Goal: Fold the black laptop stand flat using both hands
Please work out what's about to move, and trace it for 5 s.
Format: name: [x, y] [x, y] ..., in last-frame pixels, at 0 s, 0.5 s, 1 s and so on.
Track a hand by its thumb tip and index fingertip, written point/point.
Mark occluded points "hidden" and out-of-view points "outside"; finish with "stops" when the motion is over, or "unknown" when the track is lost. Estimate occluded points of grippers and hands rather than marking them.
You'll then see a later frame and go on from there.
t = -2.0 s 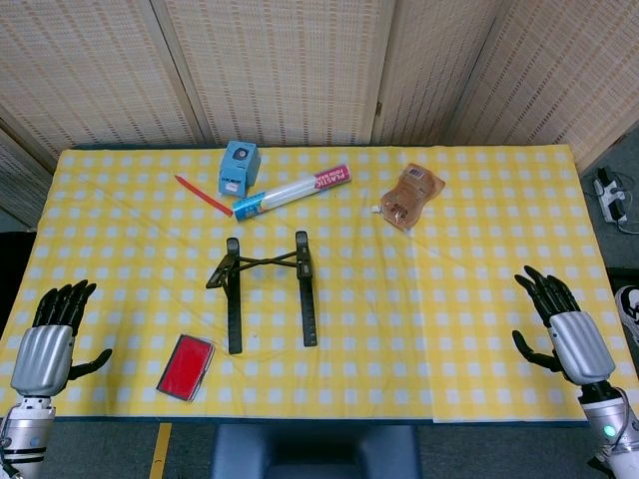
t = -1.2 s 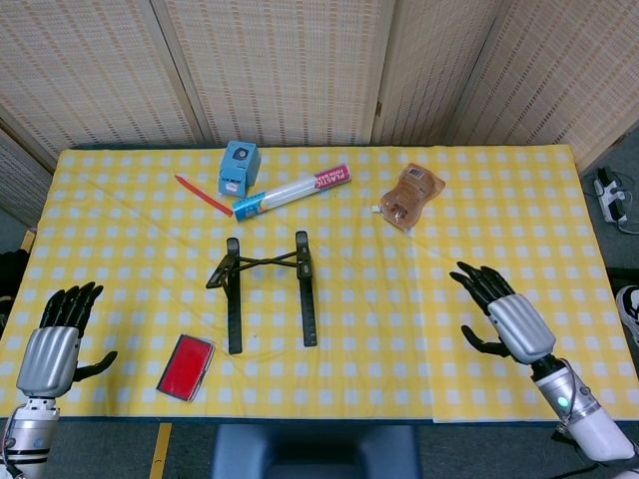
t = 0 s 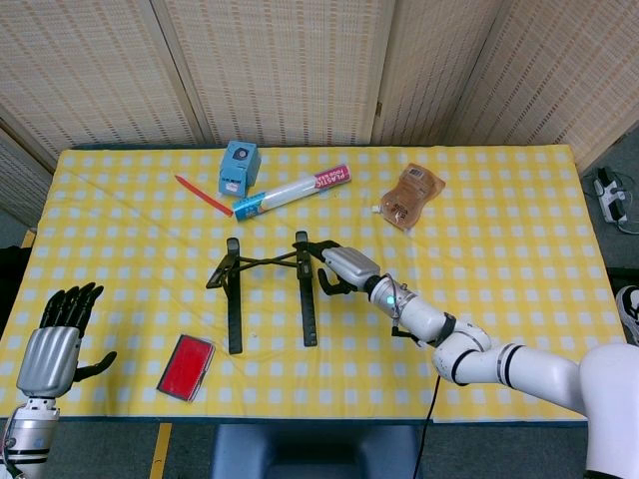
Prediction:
black laptop stand: [267, 285] [265, 289] [273, 306] [281, 313] [281, 313] [293, 316] [290, 323] [283, 334] [281, 338] [279, 338] [274, 334]
left robot hand: [116, 352]/[103, 286] [116, 352]/[104, 287] [120, 352]/[109, 287] [148, 337]/[142, 271] [221, 309]/[230, 244] [270, 312]/[289, 272] [254, 321]/[273, 283] [237, 337]/[254, 299] [231, 343]/[248, 295] [228, 341]/[243, 280] [220, 332]/[232, 270]
right robot hand: [321, 269]/[293, 245] [316, 281]/[291, 258] [334, 311]/[304, 289] [353, 307]/[318, 282] [378, 293]/[343, 263] [384, 292]/[351, 262] [382, 295]/[349, 266] [372, 318]/[339, 294] [361, 343]/[330, 301] [334, 349]/[306, 293] [305, 322]/[286, 263]

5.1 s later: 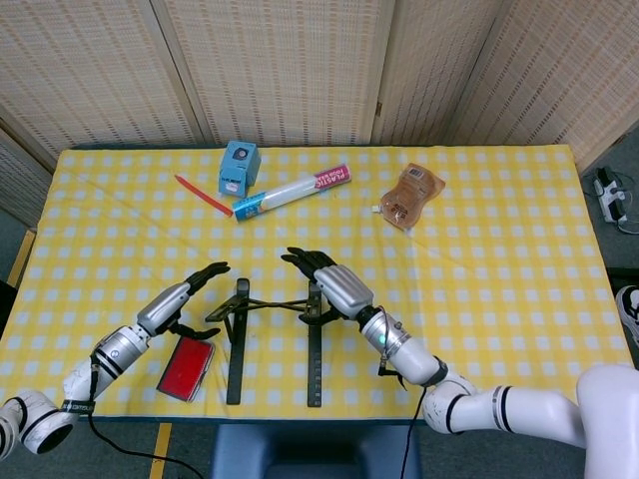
black laptop stand: [273, 333] [273, 325] [274, 316] [276, 312] stops
left robot hand: [219, 330]/[230, 268] [227, 318]/[231, 257] [229, 314]/[233, 253] [233, 299]/[237, 242] [237, 293]/[241, 241] [241, 285]/[244, 242] [239, 285]/[239, 243] [230, 290]/[226, 236] [224, 291]/[220, 236] [221, 291]/[217, 236] [209, 290]/[203, 234]
right robot hand: [300, 316]/[282, 256] [296, 282]/[285, 221] [297, 264]/[291, 205] [301, 265]/[295, 205] [305, 270]/[297, 210] [310, 275]/[300, 216] [321, 284]/[310, 226] [329, 291]/[319, 235] [318, 286]/[310, 232] [316, 281]/[309, 228] [320, 292]/[308, 237]

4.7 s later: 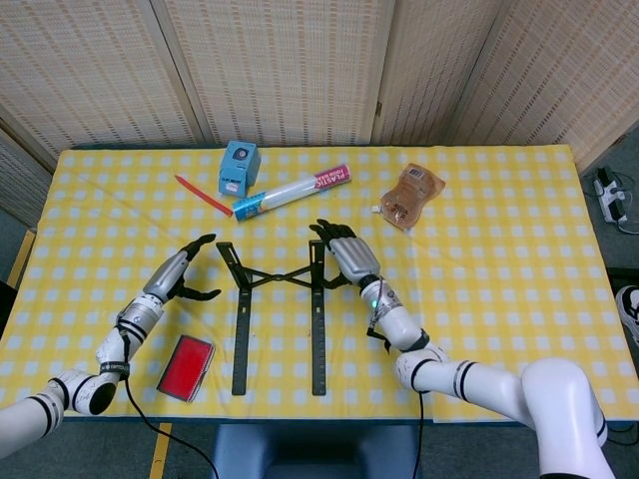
black laptop stand: [278, 307] [278, 310] [278, 327] [279, 330] [281, 332] stops
left robot hand: [220, 291]/[216, 237] [202, 289]/[195, 233] [180, 289]/[174, 231] [204, 296]/[213, 238] [228, 301]/[249, 245] [232, 306]/[255, 252] [236, 311]/[260, 257] [238, 313]/[260, 259] [239, 315]/[260, 261] [248, 321]/[266, 266] [260, 330]/[278, 271]
right robot hand: [316, 279]/[310, 227] [323, 300]/[308, 243] [353, 340]/[326, 284] [356, 341]/[328, 300] [355, 342]/[328, 314] [351, 348]/[327, 322] [353, 352]/[328, 329] [339, 354]/[315, 331] [323, 355]/[298, 333] [312, 358]/[287, 337] [303, 360]/[278, 340]

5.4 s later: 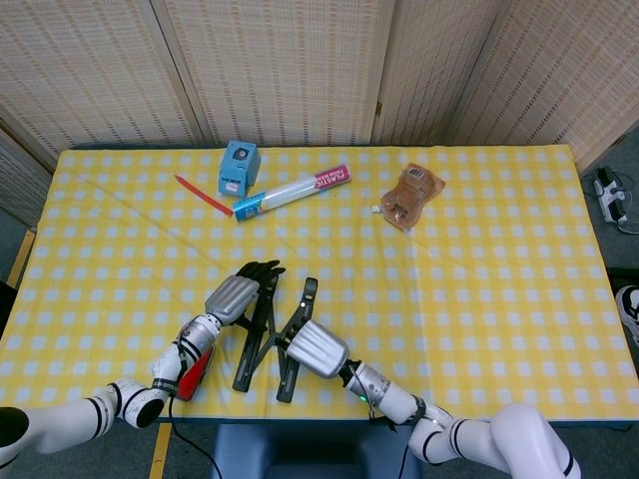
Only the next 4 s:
left robot hand: [264, 330]/[285, 269] [233, 302]/[242, 239] [218, 304]/[225, 241] [208, 305]/[212, 242] [207, 305]/[211, 242] [207, 305]/[211, 242] [207, 305]/[211, 242] [201, 302]/[203, 237] [180, 291]/[177, 225]
right robot hand: [300, 361]/[276, 341] [298, 362]/[262, 343] [292, 363]/[249, 346] [285, 365]/[237, 349] [284, 365]/[235, 347] [283, 363]/[240, 346] [282, 361]/[242, 344] [284, 352]/[241, 331] [304, 321]/[273, 293]

